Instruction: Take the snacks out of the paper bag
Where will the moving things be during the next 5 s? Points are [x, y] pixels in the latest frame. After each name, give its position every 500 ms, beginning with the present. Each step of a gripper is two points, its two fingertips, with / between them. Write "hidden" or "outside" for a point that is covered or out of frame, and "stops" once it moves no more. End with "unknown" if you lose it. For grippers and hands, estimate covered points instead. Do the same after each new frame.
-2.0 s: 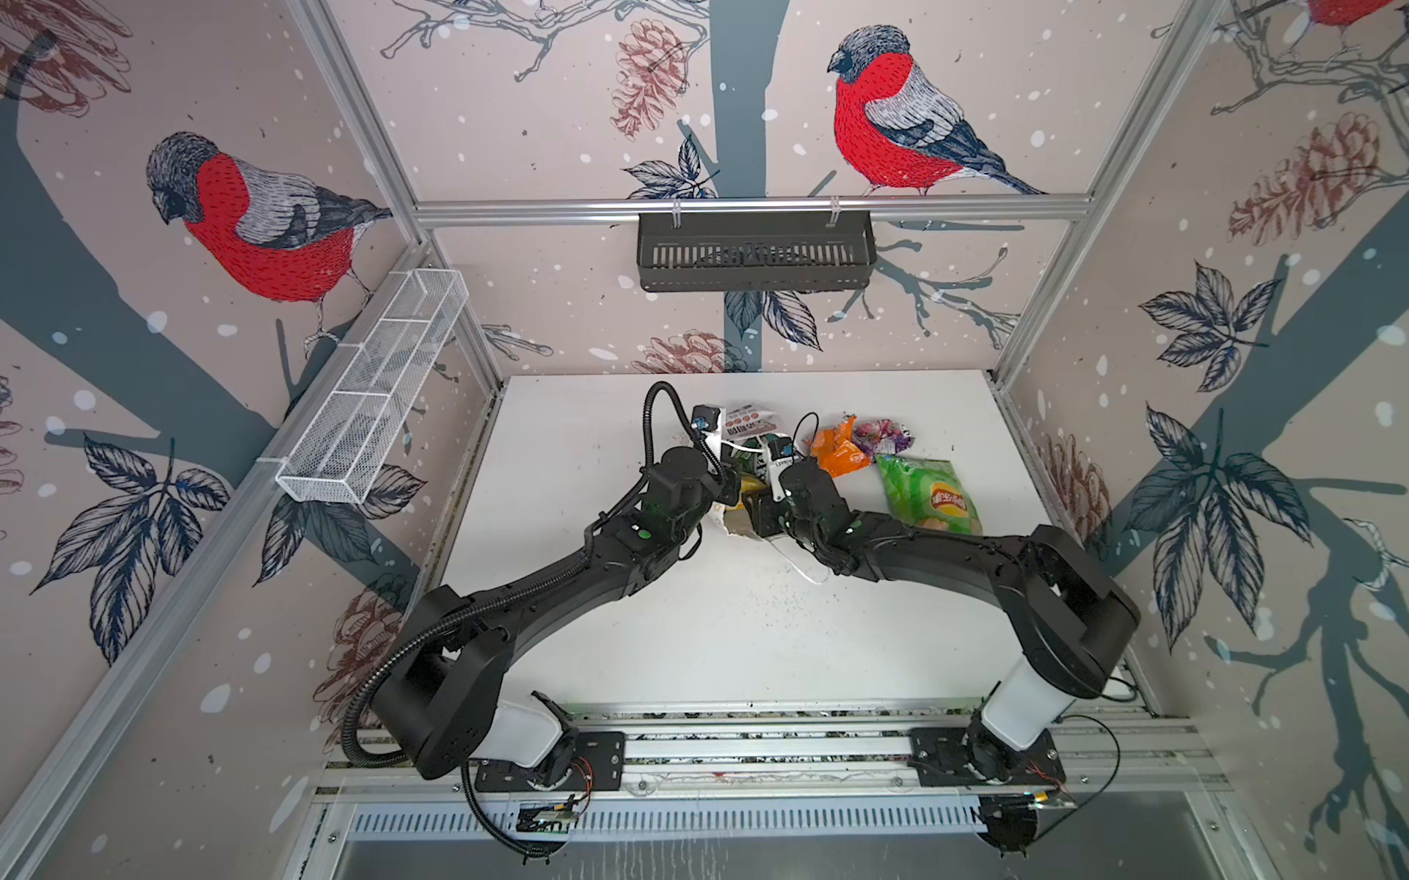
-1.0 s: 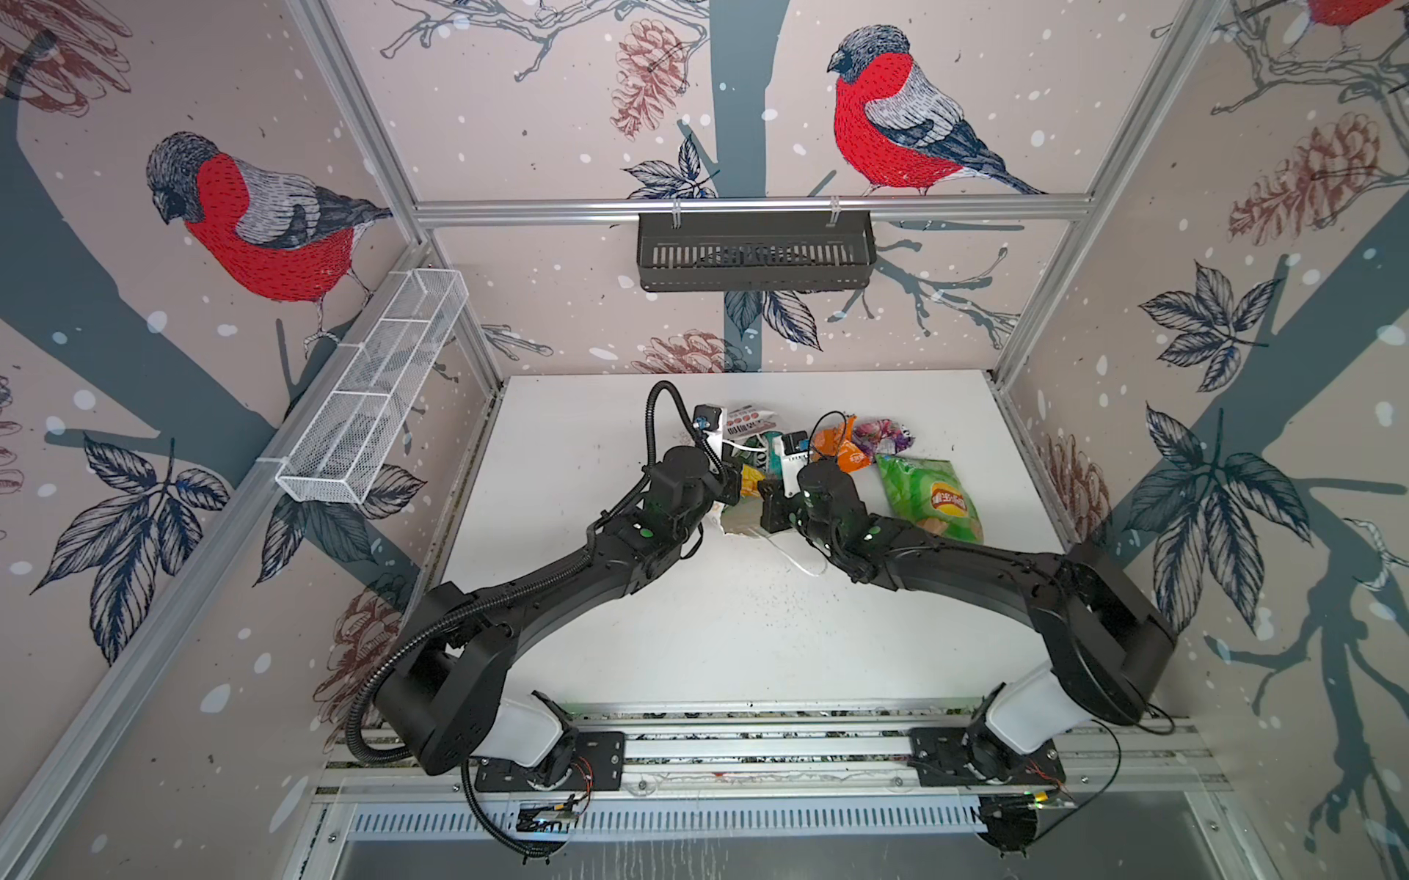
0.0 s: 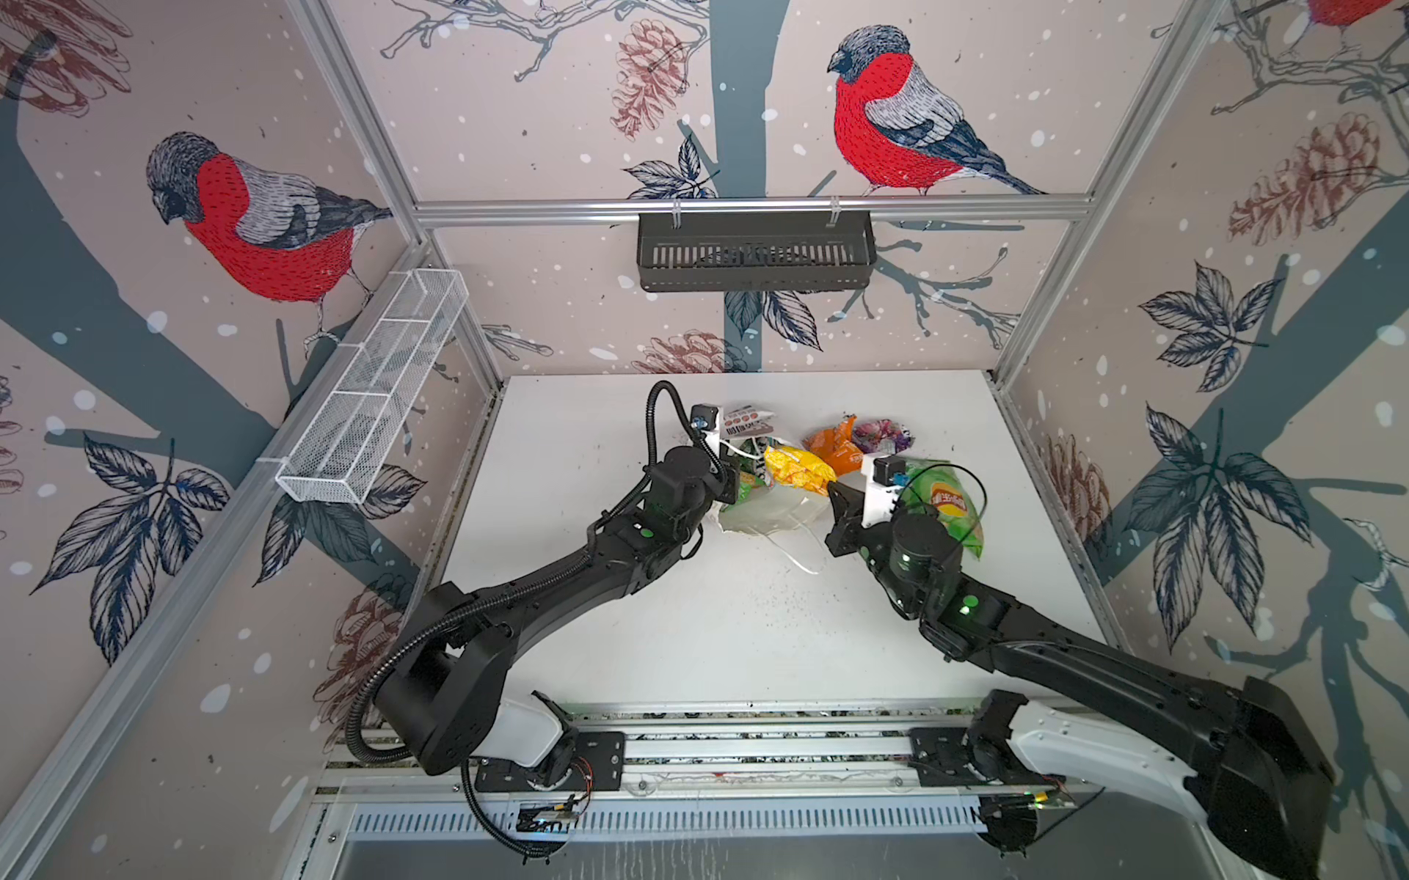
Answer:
yellow snack packet: [801, 469] [847, 455] [894, 459] [881, 473] [865, 483] [865, 494] stops
robot's right gripper: [829, 484]/[830, 484] [873, 475]/[875, 475] [910, 478]/[911, 478] [876, 495]/[878, 495] [862, 498]/[868, 500] [845, 486]/[890, 495] [839, 482]/[886, 483] [795, 510]/[838, 494] [761, 529]/[797, 507] [741, 520]/[776, 499] [738, 510]/[775, 491]

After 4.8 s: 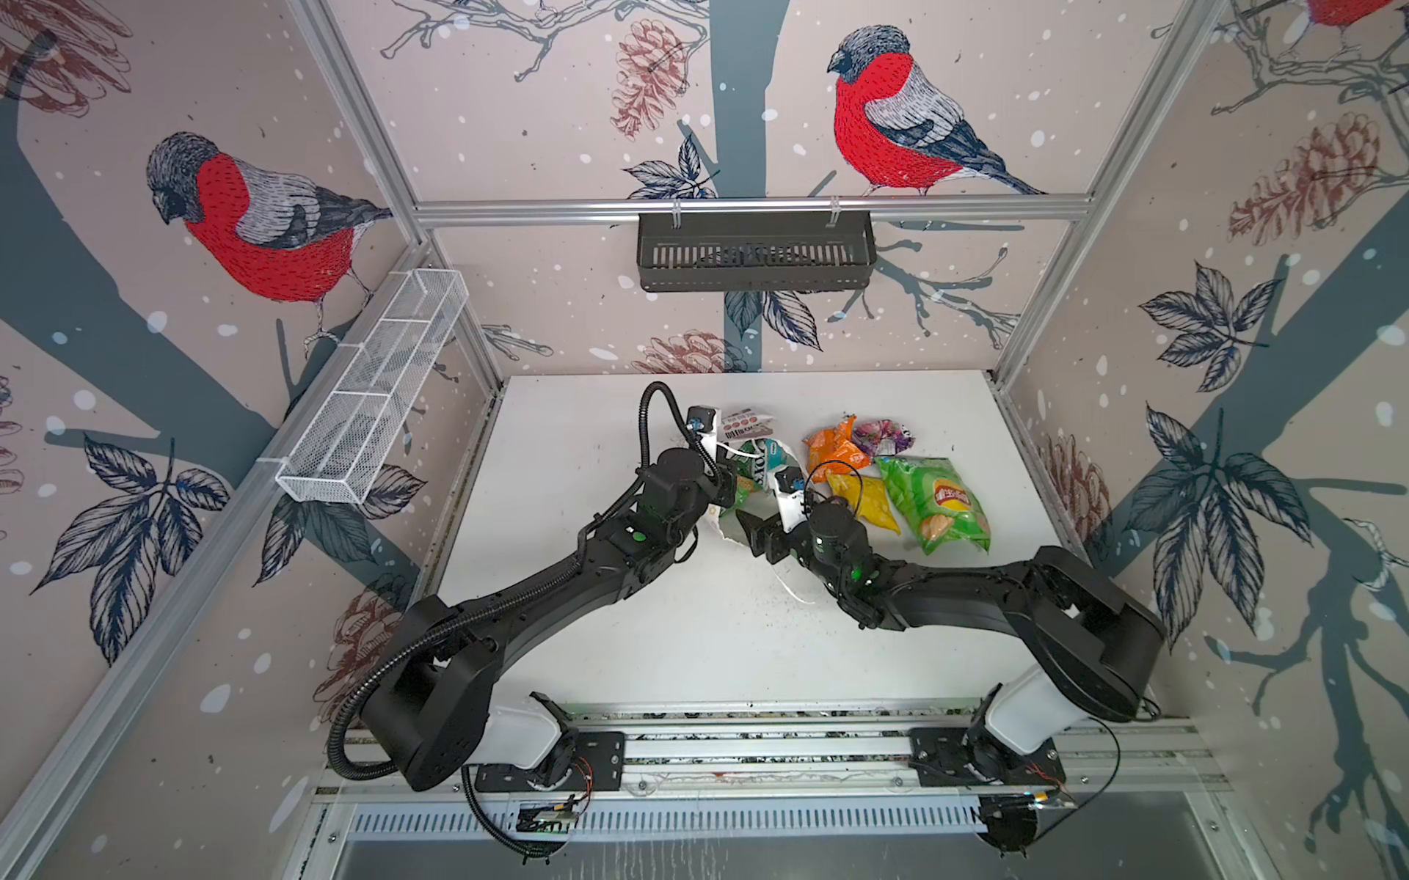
robot's right gripper: [738, 512]/[773, 492] [735, 511]/[775, 492] [741, 503]/[778, 487] [726, 495]/[760, 482] [726, 477]/[763, 468] [705, 495]/[741, 479] [701, 479]/[739, 464] [703, 473]/[744, 465] [706, 476]/[747, 470] [693, 461]/[730, 455] [694, 450]/[728, 449]

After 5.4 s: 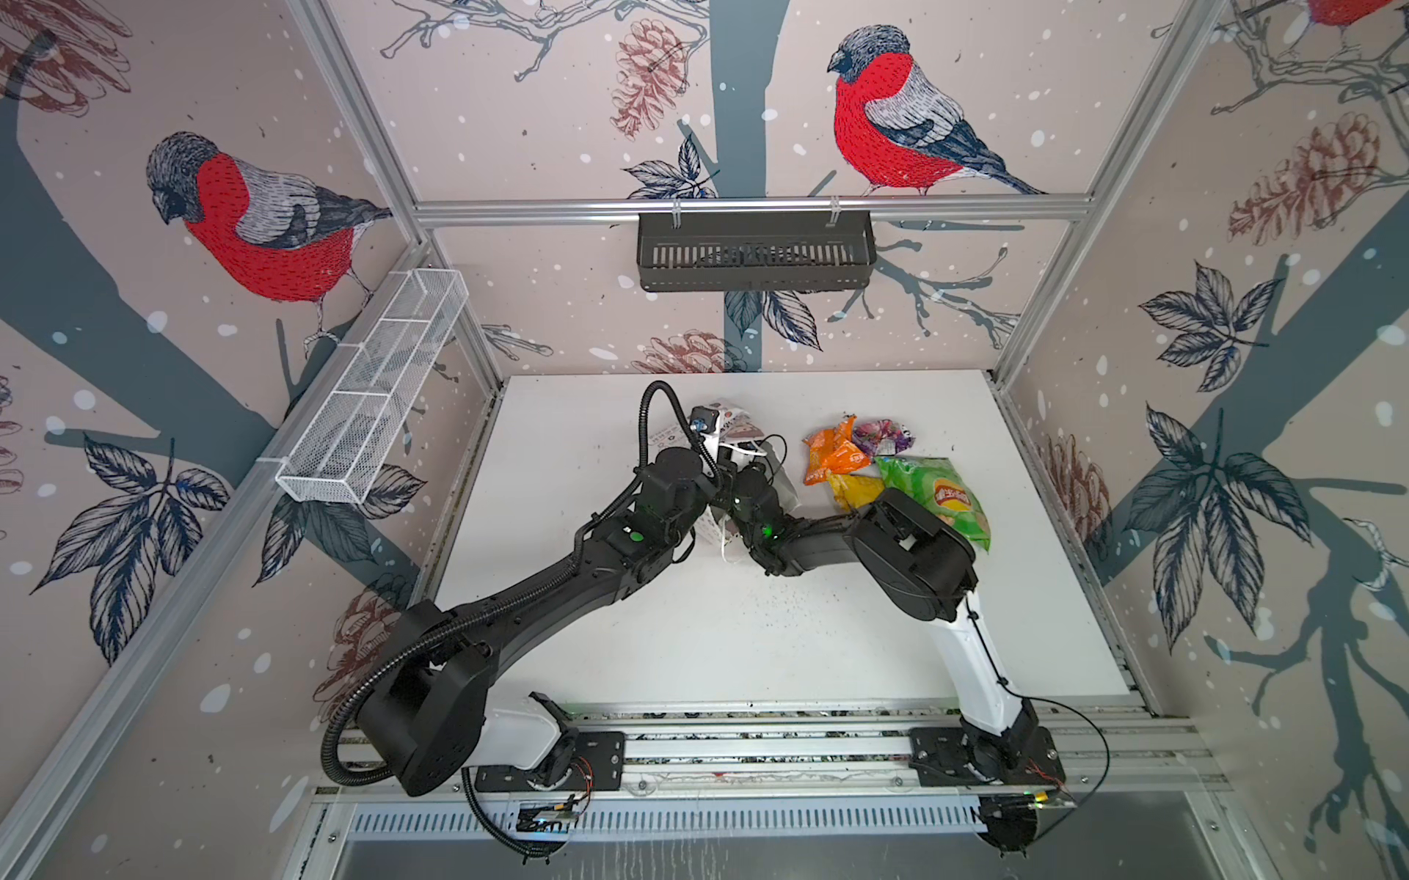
green and yellow snack packet: hidden hidden [733, 469] [733, 471] [737, 473] [743, 477] [749, 481] [764, 483] [796, 477] [839, 463] [873, 459]
robot's left gripper: [726, 445]/[728, 446] [720, 444]/[722, 445] [709, 437]/[711, 437] [706, 434]/[708, 435] stops
robot's right gripper: [705, 453]/[719, 453] [708, 461]/[709, 461] [728, 474]/[730, 473] [741, 479]/[743, 479] [740, 481]/[742, 480] [749, 494]/[751, 493] [757, 504]/[758, 503] [774, 499]/[775, 498] [809, 486]/[811, 486] [852, 468]/[854, 468] [880, 465]/[882, 465]

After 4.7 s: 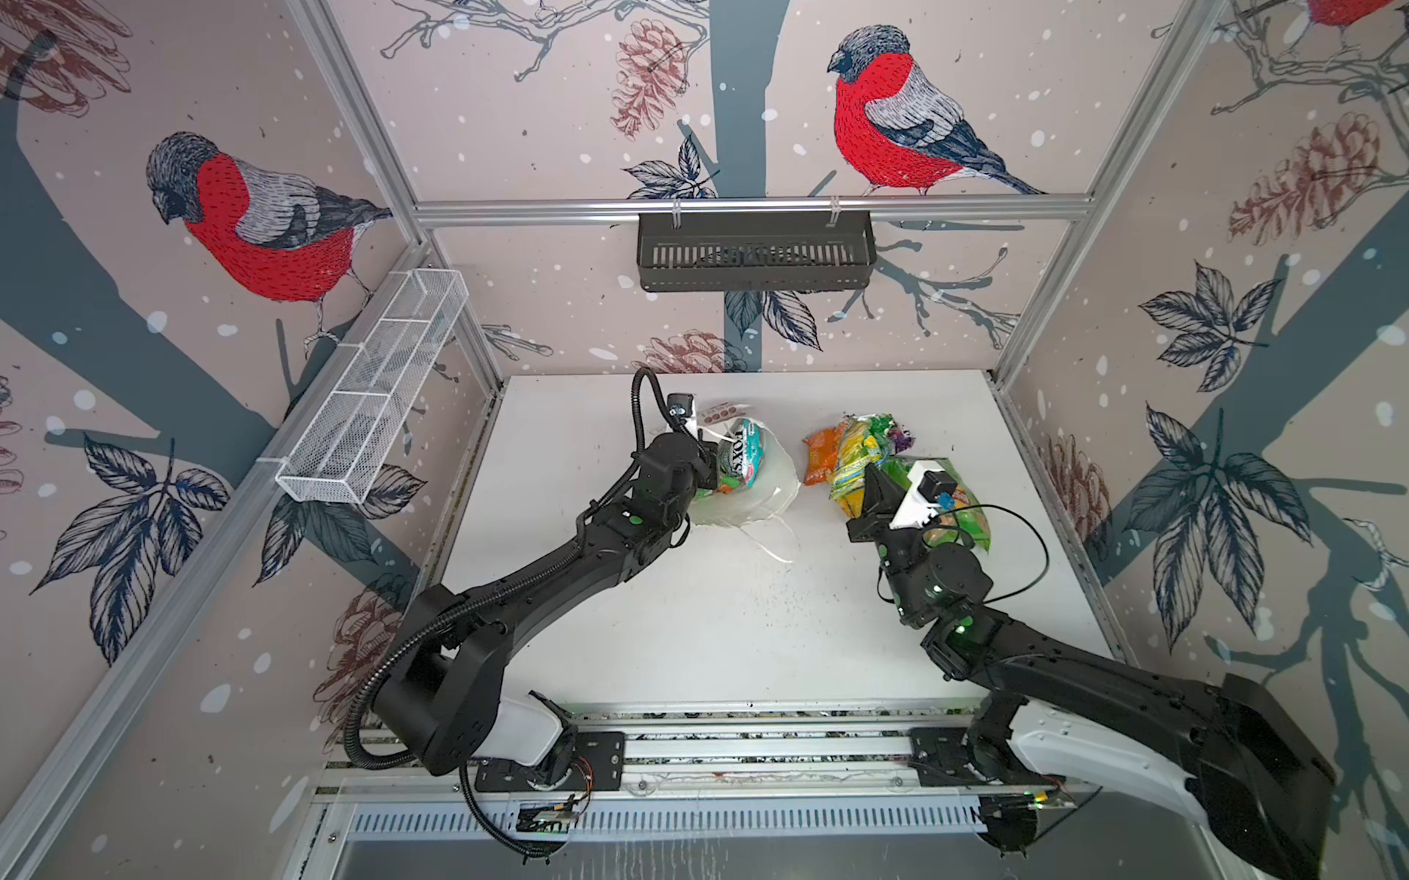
yellow snack packet: [865, 499] [863, 499] [860, 499] [843, 513] stops
green and yellow snack packet: [861, 458] [881, 459] [890, 470] [895, 496] [896, 515] [896, 529] stops
robot's right gripper: [868, 465]/[869, 465] [887, 464]/[889, 464] [890, 468]/[892, 468] [884, 474]/[900, 479] [858, 466]/[903, 475] [792, 489]/[836, 476] [736, 520]/[776, 497] [709, 539]/[748, 513] stops

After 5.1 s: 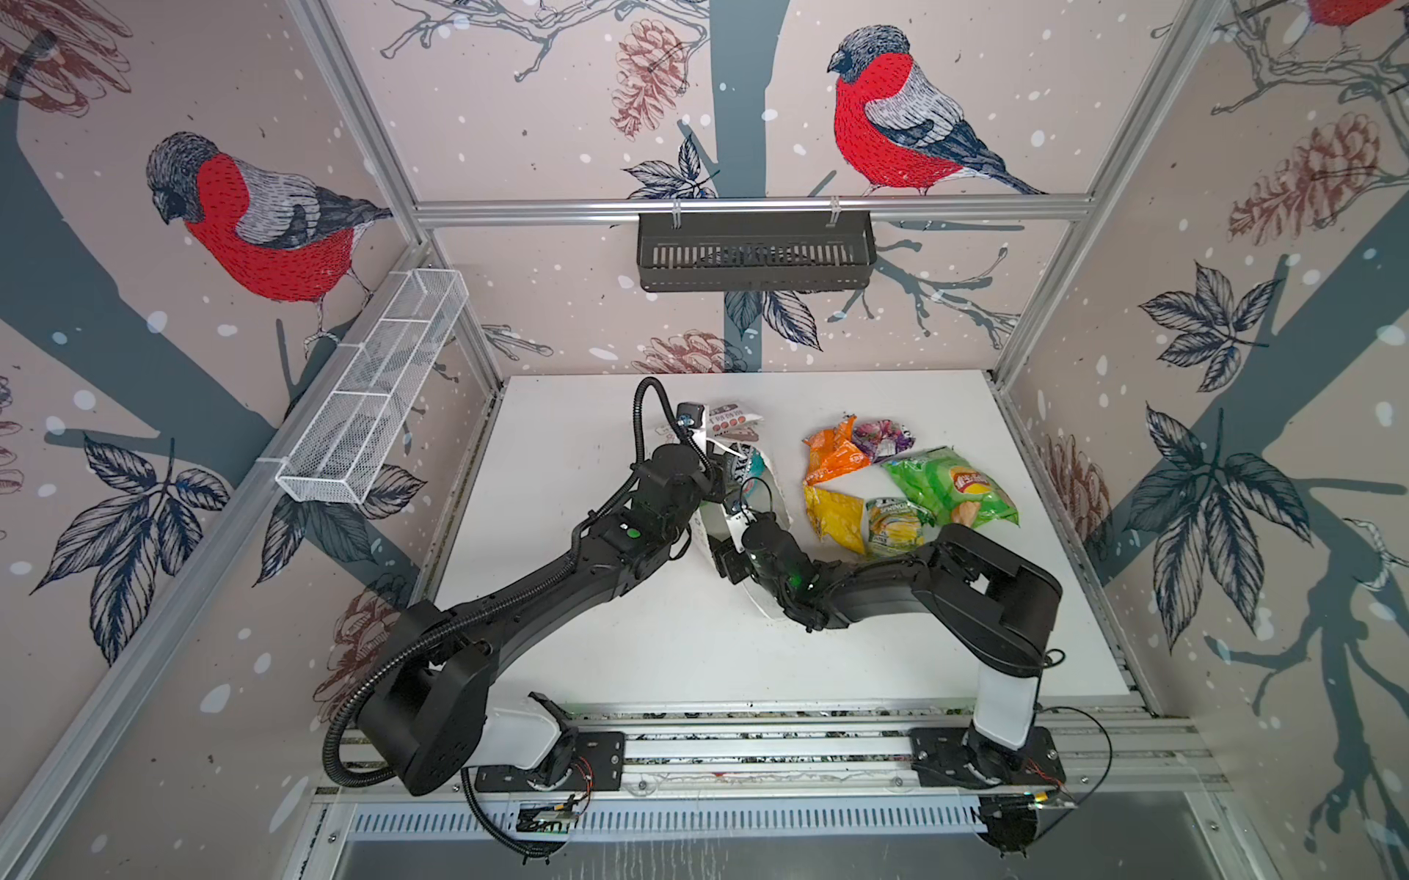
robot's right gripper: [707, 538]/[739, 518] [707, 526]/[738, 509] [697, 524]/[729, 507] [700, 521]/[730, 508] [687, 512]/[725, 497] [681, 508]/[726, 492] [689, 499]/[719, 488] [699, 492]/[714, 487] [695, 497]/[727, 487] [687, 487]/[729, 475] [673, 485]/[713, 474]

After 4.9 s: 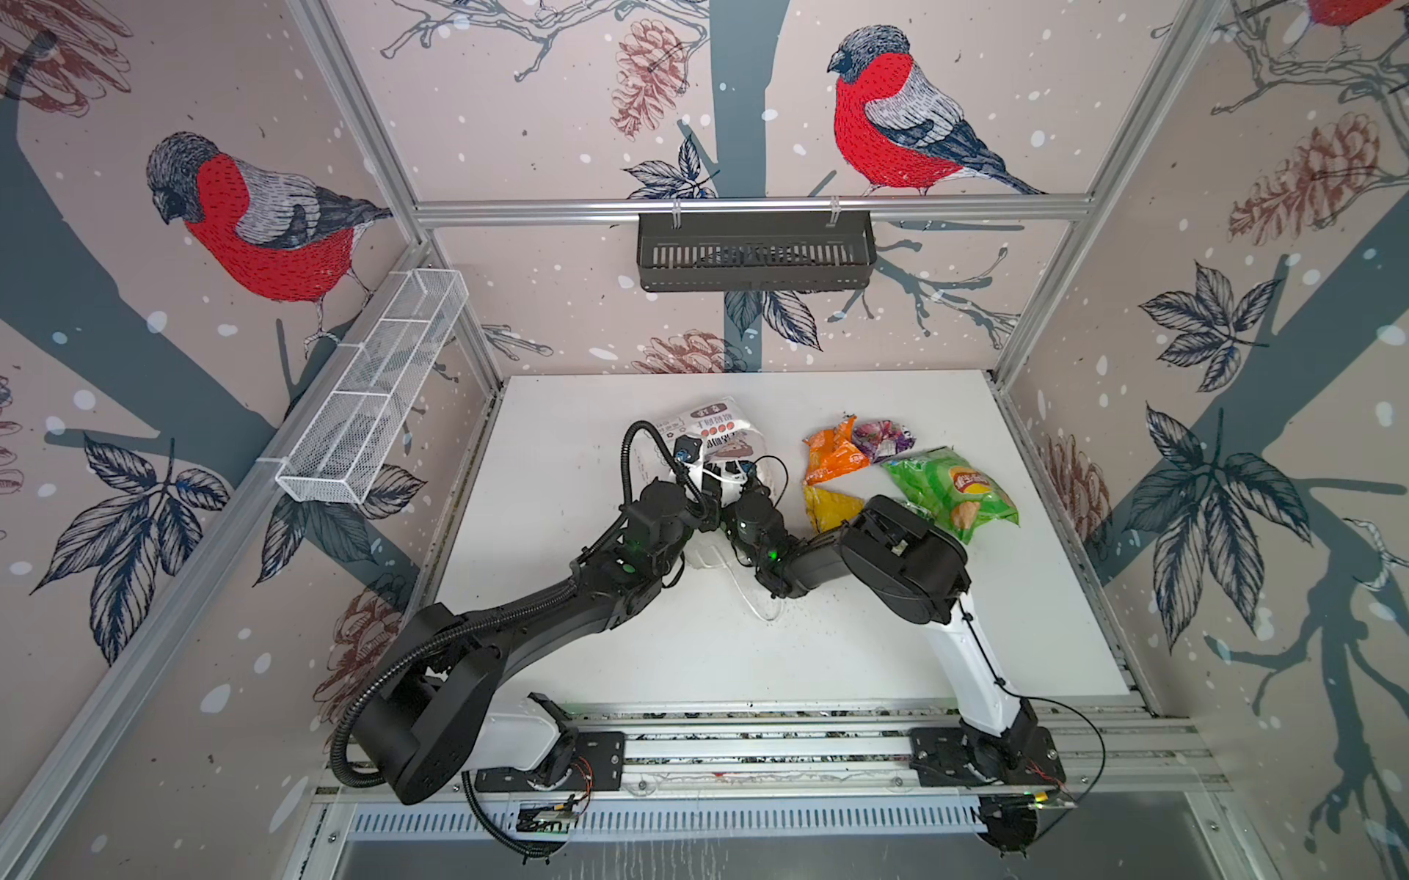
small green snack packet: hidden hidden hidden [722, 493] [725, 497] [729, 503] [737, 510] [777, 506] [841, 473] [871, 465] [881, 473]
robot's right gripper: [674, 485]/[716, 473] [680, 487]/[705, 481] [696, 486]/[698, 486] [709, 490]/[711, 489] [718, 500]/[720, 499] [739, 511]/[741, 510] [764, 513]/[766, 513] [807, 512]/[809, 512] [867, 484]/[869, 485] [905, 465]/[907, 465] [880, 480]/[898, 484]

